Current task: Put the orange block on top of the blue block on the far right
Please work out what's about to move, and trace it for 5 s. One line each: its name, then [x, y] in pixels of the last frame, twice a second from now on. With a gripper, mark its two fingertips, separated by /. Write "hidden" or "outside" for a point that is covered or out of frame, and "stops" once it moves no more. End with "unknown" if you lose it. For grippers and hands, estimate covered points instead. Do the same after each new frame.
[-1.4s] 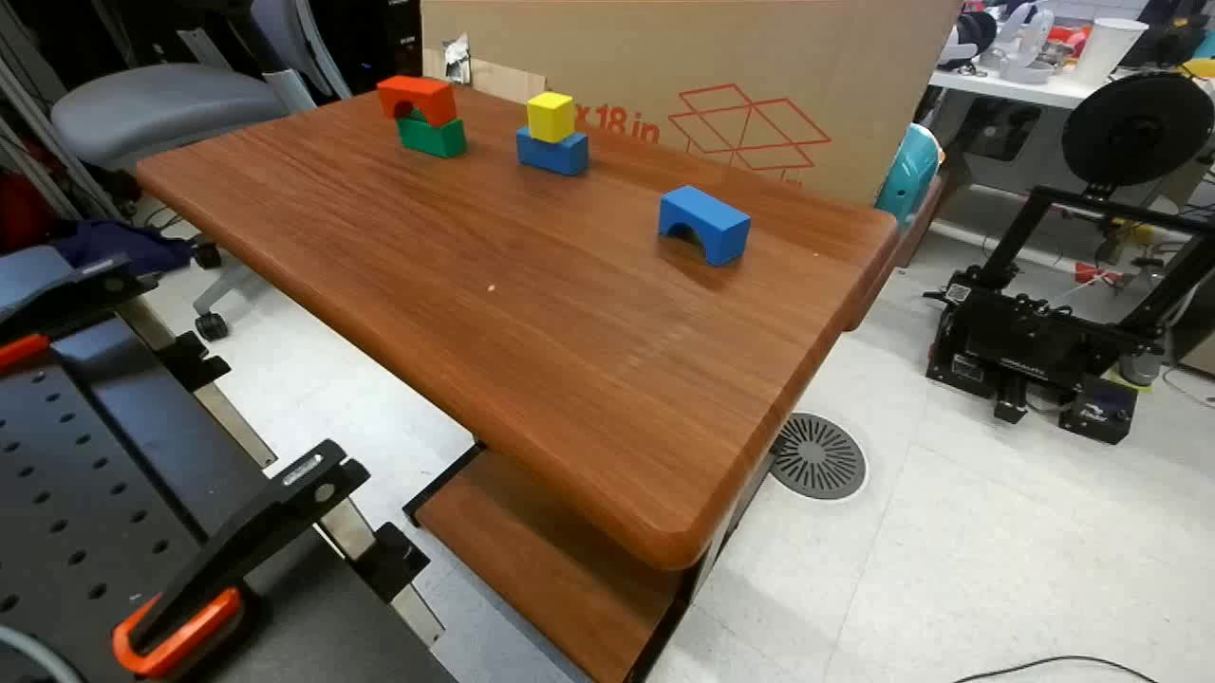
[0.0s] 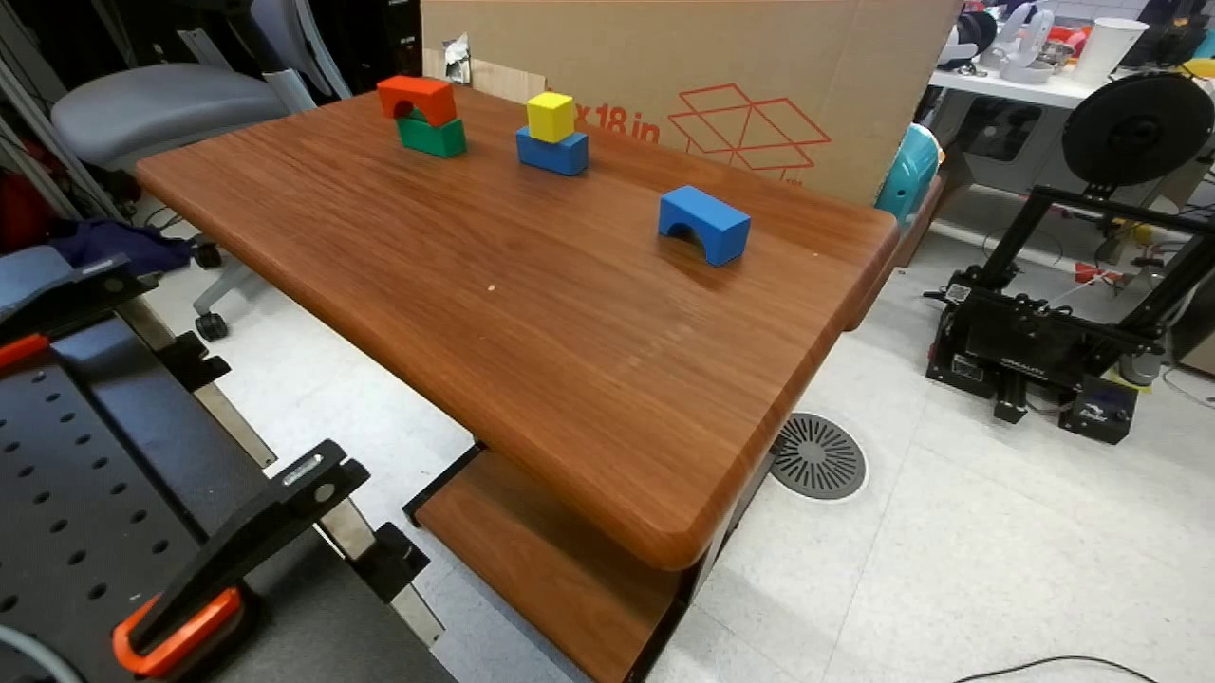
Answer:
orange arch block: [418, 101] [418, 101] [418, 101] [418, 101] [418, 101] [418, 101] [418, 101] [418, 101] [419, 94] [421, 82] [423, 70]
black robot gripper: outside outside outside [312, 25]/[386, 34] [326, 51]/[402, 61] [343, 67]/[422, 79] [355, 75]/[434, 88] [363, 80]/[439, 93] [369, 79]/[442, 93] [371, 71]/[444, 85] [373, 63]/[446, 78]

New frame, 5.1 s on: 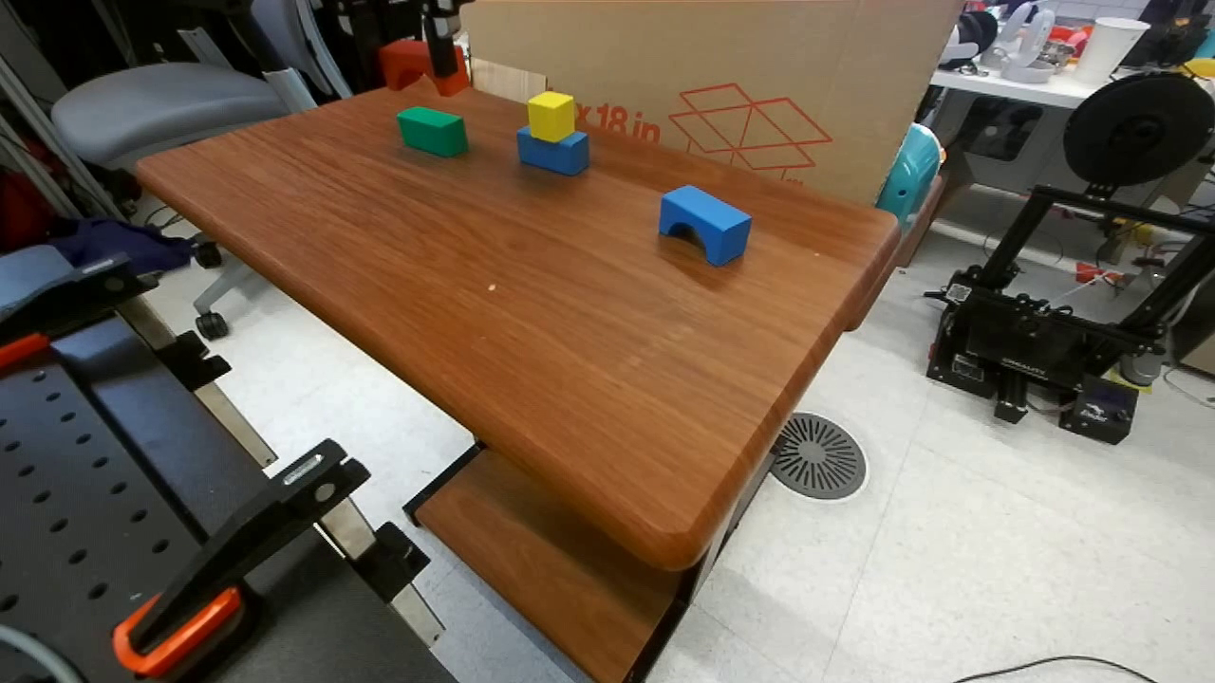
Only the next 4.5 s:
orange arch block: [423, 66] [476, 86] [528, 105] [582, 125] [647, 147] [685, 161] [699, 173] [704, 179] stops
black robot gripper: [374, 61]/[446, 76] [422, 80]/[502, 99] [470, 99]/[557, 122] [520, 119]/[614, 146] [587, 140]/[677, 173] [625, 153]/[713, 188] [641, 163]/[726, 199] [647, 165]/[730, 201] [644, 167]/[726, 203] [653, 142]/[759, 188]

